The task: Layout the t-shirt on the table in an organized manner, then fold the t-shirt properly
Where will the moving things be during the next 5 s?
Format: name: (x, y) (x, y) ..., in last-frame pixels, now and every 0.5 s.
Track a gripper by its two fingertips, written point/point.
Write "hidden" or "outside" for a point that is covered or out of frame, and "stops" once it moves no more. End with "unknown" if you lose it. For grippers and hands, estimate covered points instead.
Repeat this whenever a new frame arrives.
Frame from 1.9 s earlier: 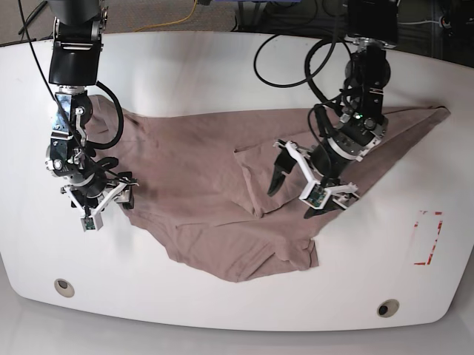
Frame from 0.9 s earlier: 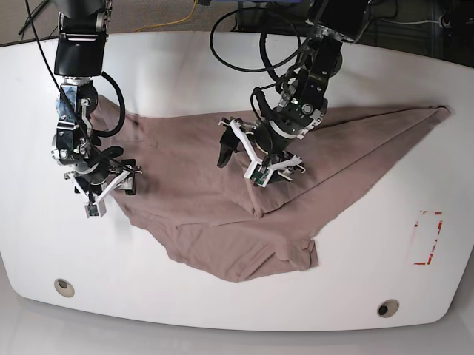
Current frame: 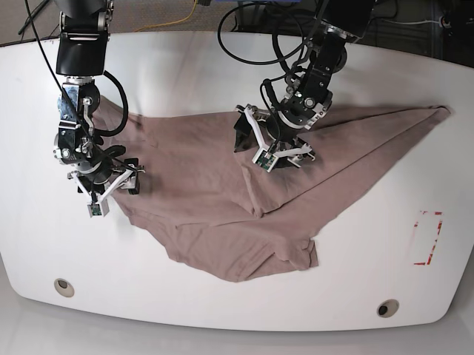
robot's left gripper: (268, 168)/(241, 152) (267, 168)/(241, 151) (256, 169)/(230, 152) (251, 166)/(234, 155) (245, 164)/(243, 163) (245, 165)/(243, 164) (252, 173)/(237, 163) (252, 179)/(237, 169) (252, 178)/(238, 168) (246, 174)/(245, 173) (245, 179)/(244, 178)

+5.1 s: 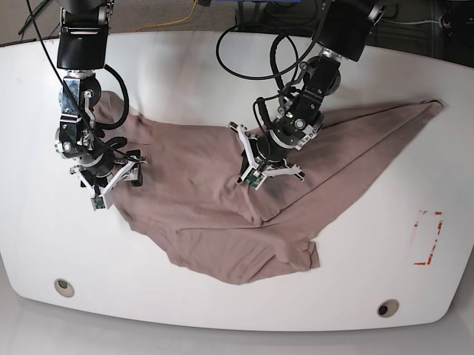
robot's left gripper: (245, 179)/(244, 179) (250, 183)/(238, 174) (250, 183)/(238, 175) (246, 185)/(233, 177) (244, 195)/(230, 187) (234, 193)/(222, 184) (234, 193)/(222, 184) (229, 188)/(229, 188) (238, 198)/(238, 198) (241, 203)/(240, 202) (279, 205)/(278, 205)

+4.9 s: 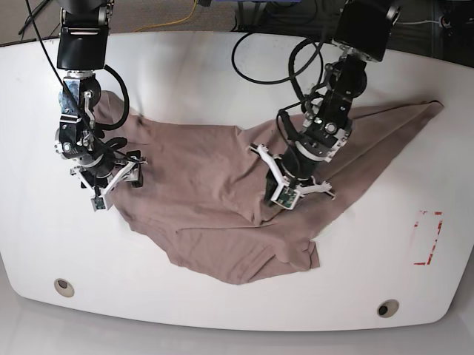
mauve t-shirt: (247, 180) (248, 180) (249, 179) (251, 173) (254, 162) (255, 148) (259, 142) stops
robot's left gripper: (269, 207)/(268, 207) (294, 181)/(293, 181) (310, 124)/(309, 123) (318, 76)/(317, 75) (341, 54)/(340, 54) (368, 44)/(367, 44) (385, 45)/(384, 45) (389, 49)/(388, 48) (390, 52)/(389, 51) stops
robot's right gripper: (139, 188)/(114, 189) (140, 187)/(116, 189) (146, 188)/(121, 190) (145, 192)/(121, 193) (143, 200)/(119, 201) (123, 211)/(99, 211) (99, 195)/(75, 193) (112, 177)/(88, 174) (111, 152)/(88, 149) (122, 150)/(99, 146) (134, 149)/(111, 145)

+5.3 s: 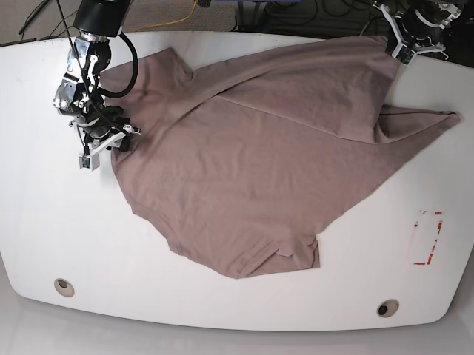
mauve t-shirt: (261, 142) (264, 153) (265, 177) (247, 192) (236, 199) (223, 201) (222, 204) (239, 237) (253, 274) (246, 289) (236, 252)
robot's left gripper: (390, 58)/(389, 57) (422, 88)/(422, 88) (441, 147)/(440, 146) (392, 191)/(391, 191) (346, 209)/(345, 209) (283, 218)/(282, 217) (304, 282)/(303, 281) (361, 342)/(360, 342) outside outside (428, 321)/(427, 321)
robot's right gripper: (126, 148)/(119, 146) (116, 154)/(115, 154) (111, 198)/(110, 198) (102, 225)/(101, 225) (83, 240)/(82, 240) (61, 254)/(59, 254) (34, 264)/(32, 264) (15, 292)/(13, 292) (31, 319)/(30, 319) (28, 326)/(27, 326) (35, 246)/(34, 246)

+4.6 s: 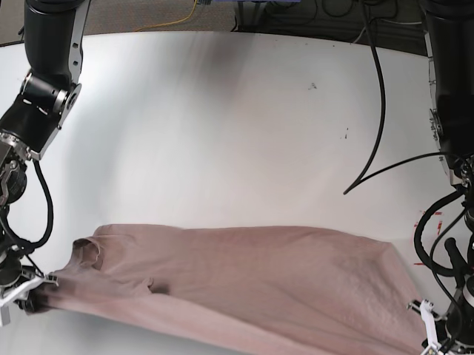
mauve t-shirt: (244, 290) (234, 242) (224, 195) (228, 175) (233, 163) (237, 159) (240, 155) (242, 149) stops
robot's left gripper: outside (428, 298)/(428, 298) (402, 187)/(402, 186) (379, 123)/(378, 123) (401, 113)/(400, 113) (411, 117)/(410, 116) (410, 113)/(410, 113) (424, 116)/(407, 102) (428, 143)/(410, 130) (379, 163)/(370, 157) (361, 155)/(361, 155)
robot's right gripper: (28, 313)/(27, 313) (44, 223)/(43, 222) (79, 153)/(78, 153) (105, 124)/(104, 124) (107, 112)/(106, 112) (91, 116)/(90, 116) (104, 93)/(103, 93) (118, 96)/(96, 96) (113, 134)/(87, 134) (133, 155)/(106, 158) (145, 137)/(131, 141)

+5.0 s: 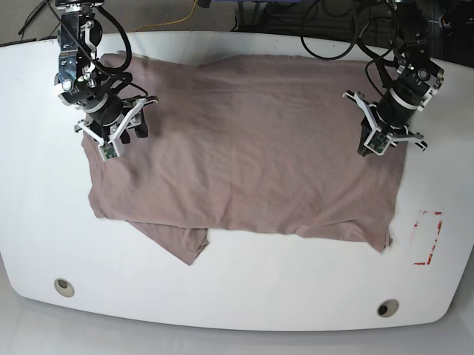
mauve t-shirt: (242, 148) (242, 148) (242, 152) (242, 157) (239, 169) (234, 183) (234, 180) (236, 175) (241, 161) (243, 154) (244, 151)
robot's left gripper: (361, 155)/(361, 155) (362, 151)/(362, 151) (352, 138)/(352, 138) (342, 138)/(342, 138) (335, 164)/(335, 164) (336, 178)/(336, 178) (346, 165)/(346, 164) (350, 145)/(349, 145) (360, 122)/(359, 122) (369, 123)/(369, 122) (393, 154)/(379, 143)
robot's right gripper: (145, 137)/(131, 141) (149, 130)/(148, 130) (149, 125)/(149, 125) (149, 131)/(149, 131) (143, 154)/(143, 154) (137, 168)/(137, 168) (136, 158)/(136, 158) (137, 147)/(136, 147) (139, 132)/(138, 133) (139, 129)/(139, 129) (125, 145)/(116, 148)

